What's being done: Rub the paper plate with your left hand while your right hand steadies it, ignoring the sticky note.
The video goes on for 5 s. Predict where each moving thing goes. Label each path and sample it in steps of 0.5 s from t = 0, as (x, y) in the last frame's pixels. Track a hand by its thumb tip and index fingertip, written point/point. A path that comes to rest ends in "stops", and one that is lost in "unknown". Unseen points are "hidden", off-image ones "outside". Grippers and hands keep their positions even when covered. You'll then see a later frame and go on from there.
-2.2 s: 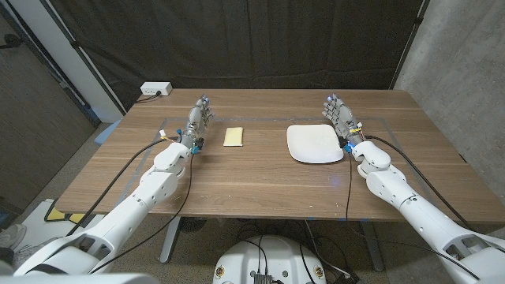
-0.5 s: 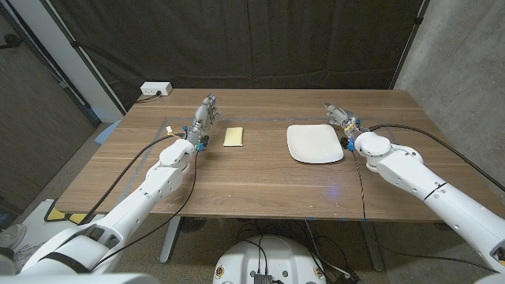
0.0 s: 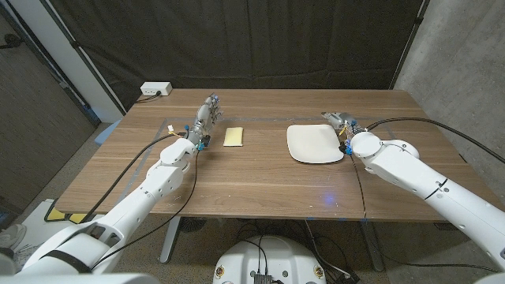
left robot hand: (212, 97)/(216, 96) (214, 96)/(219, 96) (217, 96)/(221, 95) (223, 97)/(226, 95) (226, 104)/(224, 96) (229, 112)/(223, 97) (231, 118)/(223, 100) (231, 122)/(223, 104) (231, 126)/(223, 109) (232, 130)/(225, 112) (236, 132)/(228, 115)
right robot hand: (322, 114)/(326, 117) (322, 121)/(327, 125) (320, 125)/(326, 129) (317, 126)/(325, 133) (315, 130)/(324, 136) (313, 133)/(324, 139) (312, 135)/(324, 141) (314, 136)/(325, 142) stops

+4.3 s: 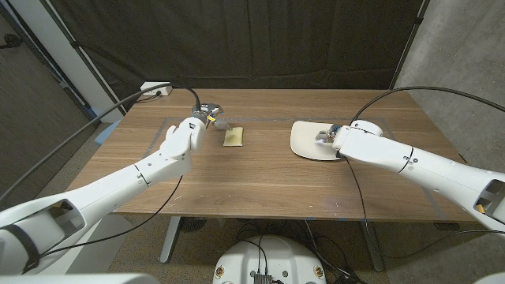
yellow sponge: (234, 136) (234, 136) (234, 136) (234, 136) (234, 136) (235, 136) (235, 133) (234, 127) (240, 114) (252, 103) (266, 98)
left robot hand: (231, 129)/(223, 111) (234, 131)/(227, 114) (238, 134)/(231, 117) (241, 136)/(234, 120) (244, 142)/(236, 124) (244, 142)/(237, 126) (242, 138)/(237, 124) (240, 134)/(237, 121) (244, 121)/(242, 111) (254, 110)/(253, 99) (269, 103)/(267, 92)

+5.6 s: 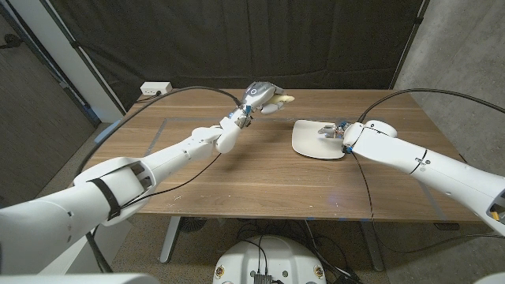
yellow sponge: (281, 99) (288, 107) (292, 115) (293, 121) (296, 124) (299, 126) (303, 127) (306, 127) (309, 126) stops
left robot hand: (283, 103)/(284, 92) (290, 112)/(291, 101) (294, 121)/(296, 110) (294, 127)/(299, 117) (297, 130)/(303, 120) (300, 132)/(306, 123) (303, 134)/(310, 124) (308, 134)/(315, 123) (312, 134)/(318, 122) (314, 133)/(321, 120) (315, 131)/(321, 118)

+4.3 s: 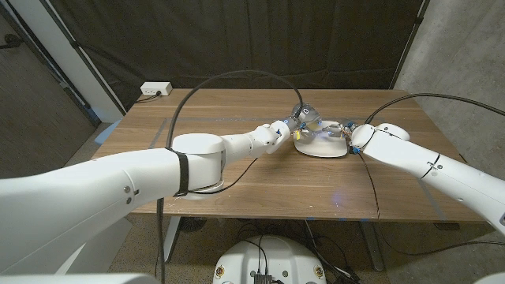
yellow sponge: (311, 125) (311, 125) (311, 124) (310, 124) (308, 125) (307, 126) (308, 129) (310, 137) (311, 142) (312, 133) (306, 126)
left robot hand: (314, 133)/(320, 121) (315, 131)/(321, 119) (316, 130)/(322, 117) (316, 129)/(321, 116) (314, 130)/(318, 118) (313, 131)/(318, 120) (313, 134)/(318, 123) (313, 139)/(320, 129) (314, 141)/(321, 132) (317, 137)/(322, 126) (311, 131)/(316, 120)

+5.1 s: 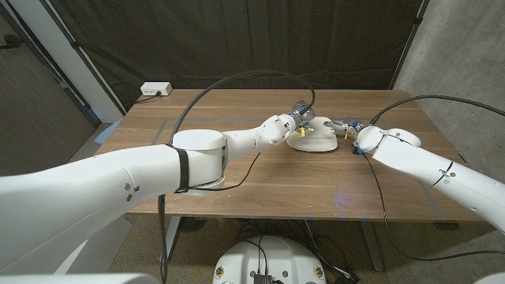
left robot hand: (309, 129)/(314, 118) (308, 127)/(312, 115) (306, 124)/(310, 112) (306, 115)/(308, 101) (309, 121)/(314, 106) (307, 126)/(312, 112) (303, 128)/(310, 115) stops

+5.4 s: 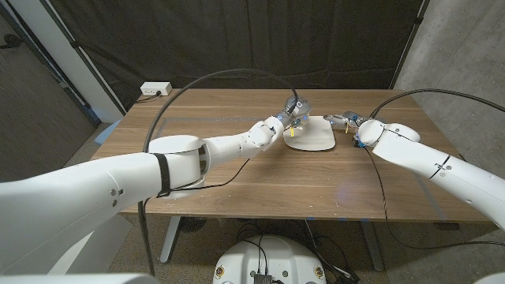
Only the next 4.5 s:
yellow sponge: (299, 118) (286, 112) (273, 106) (260, 100) hidden (241, 119) stops
left robot hand: (303, 125)/(309, 113) (291, 118)/(296, 107) (279, 111)/(283, 102) (267, 105)/(270, 96) (254, 111)/(256, 102) (250, 120)/(250, 110) (254, 121)/(251, 108) (261, 112)/(254, 95) (262, 100)/(254, 82) (260, 88)/(250, 70)
right robot hand: (324, 118)/(331, 124) (325, 113)/(331, 119) (326, 109)/(331, 113) (327, 104)/(331, 108) (330, 100)/(334, 105) (334, 99)/(336, 104) (336, 99)/(337, 104) (336, 99)/(335, 104) (337, 96)/(336, 101) (339, 89)/(338, 95)

